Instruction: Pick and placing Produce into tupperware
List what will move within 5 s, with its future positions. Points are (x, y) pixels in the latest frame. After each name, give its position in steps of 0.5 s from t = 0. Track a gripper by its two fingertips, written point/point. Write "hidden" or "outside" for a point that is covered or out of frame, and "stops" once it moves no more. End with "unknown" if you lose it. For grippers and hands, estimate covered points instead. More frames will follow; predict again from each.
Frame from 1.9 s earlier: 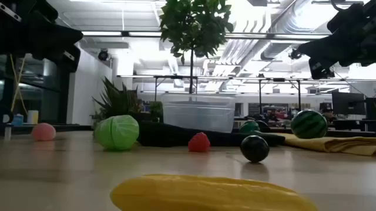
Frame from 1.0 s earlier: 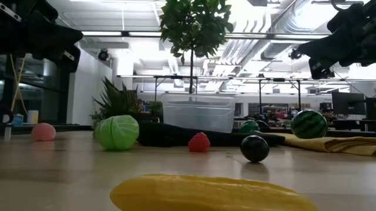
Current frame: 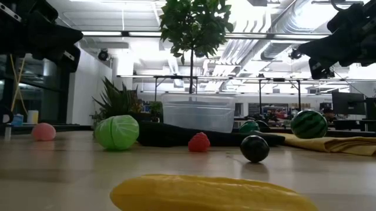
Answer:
robot's left gripper: (78, 27)/(78, 27) (78, 27)/(78, 27) (78, 26)/(78, 26) (87, 28)/(87, 28) (92, 35)/(92, 35) stops
robot's right gripper: (298, 51)/(298, 51) (298, 51)/(298, 51) (298, 47)/(298, 47) (290, 50)/(290, 50) (291, 15)/(291, 16) (281, 2)/(285, 16) (287, 28)/(298, 38) (301, 68)/(313, 72) (310, 89)/(323, 93) (295, 86)/(307, 94) (303, 113)/(314, 114)

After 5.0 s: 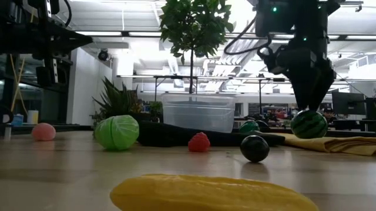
robot's right gripper: (303, 113)/(314, 114) (297, 117)/(308, 118) (297, 117)/(306, 118) (299, 117)/(309, 118) (297, 117)/(310, 118) (294, 118)/(308, 120) (302, 132)/(315, 131) (303, 133)/(314, 131) (304, 132)/(314, 131) (305, 132)/(315, 131) (311, 131)/(321, 131)

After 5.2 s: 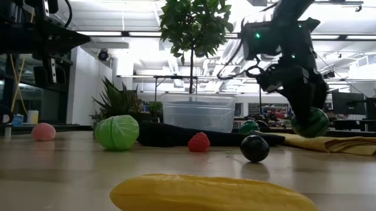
toy watermelon: (310, 123) (274, 99) (279, 93) (281, 83) (266, 67) (248, 60) (239, 57) (229, 54) (219, 62) (211, 75) (206, 83)
robot's right gripper: (302, 126)/(313, 127) (266, 101)/(279, 106) (277, 98)/(286, 101) (277, 83)/(289, 89) (253, 68)/(268, 75) (235, 59)/(253, 68) (226, 49)/(245, 59) (216, 47)/(235, 57) (206, 64)/(226, 70) (197, 78)/(217, 83) (192, 85)/(212, 90)

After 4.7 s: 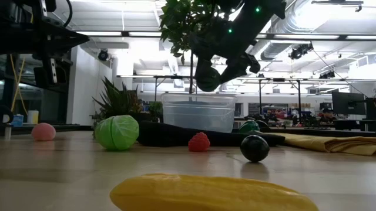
toy watermelon: (208, 79) (205, 85) (202, 91) (202, 91) (201, 96) (201, 104) (201, 114) (203, 122) (215, 123) stops
robot's right gripper: (195, 80)/(215, 85) (191, 87)/(211, 92) (190, 91)/(210, 96) (190, 92)/(209, 97) (188, 97)/(208, 102) (187, 98)/(207, 103) (186, 99)/(208, 104) (186, 99)/(208, 104) (192, 90)/(213, 96) (199, 72)/(221, 82) (239, 41)/(256, 55)

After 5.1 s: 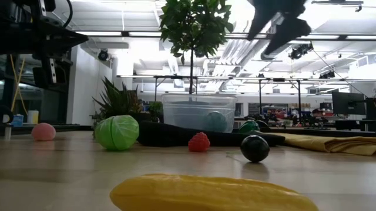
robot's right gripper: (249, 42)/(266, 55) (280, 55)/(289, 61) (294, 81)/(306, 91) (284, 97)/(298, 107) (273, 101)/(286, 107) (266, 110)/(279, 113) (261, 120)/(274, 122) (254, 114)/(266, 118) (252, 118)/(267, 122) (245, 130)/(261, 132) (243, 128)/(260, 130)

